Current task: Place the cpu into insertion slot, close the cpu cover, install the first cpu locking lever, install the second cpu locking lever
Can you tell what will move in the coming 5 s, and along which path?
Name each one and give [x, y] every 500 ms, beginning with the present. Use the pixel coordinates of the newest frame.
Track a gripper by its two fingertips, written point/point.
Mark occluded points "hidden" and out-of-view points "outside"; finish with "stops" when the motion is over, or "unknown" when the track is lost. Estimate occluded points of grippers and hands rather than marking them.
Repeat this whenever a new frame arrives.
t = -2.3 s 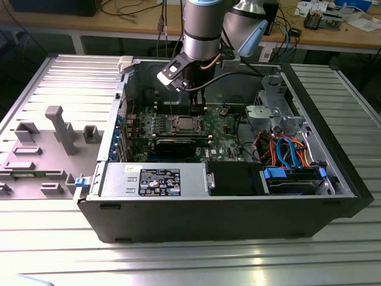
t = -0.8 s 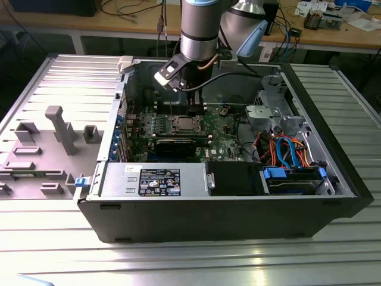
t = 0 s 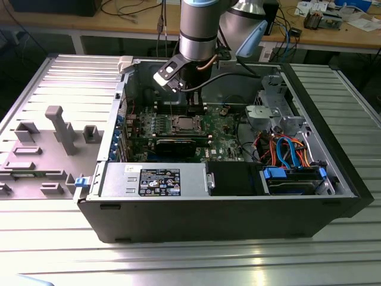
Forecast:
metal CPU socket cover: [186, 110] [186, 112] [186, 117] [186, 121] stops
gripper: [190, 116]/[190, 115] [189, 117]/[189, 117] [185, 119]/[185, 119] [181, 121]/[181, 121] [180, 123]/[180, 122] [181, 123]/[181, 123] [184, 123]/[184, 123] stops

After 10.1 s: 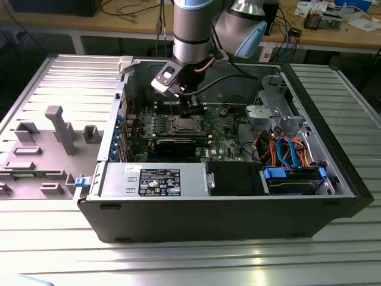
gripper: [185, 117]/[185, 117] [185, 117]/[185, 117] [185, 114]/[185, 114] [186, 108]/[186, 108] stops

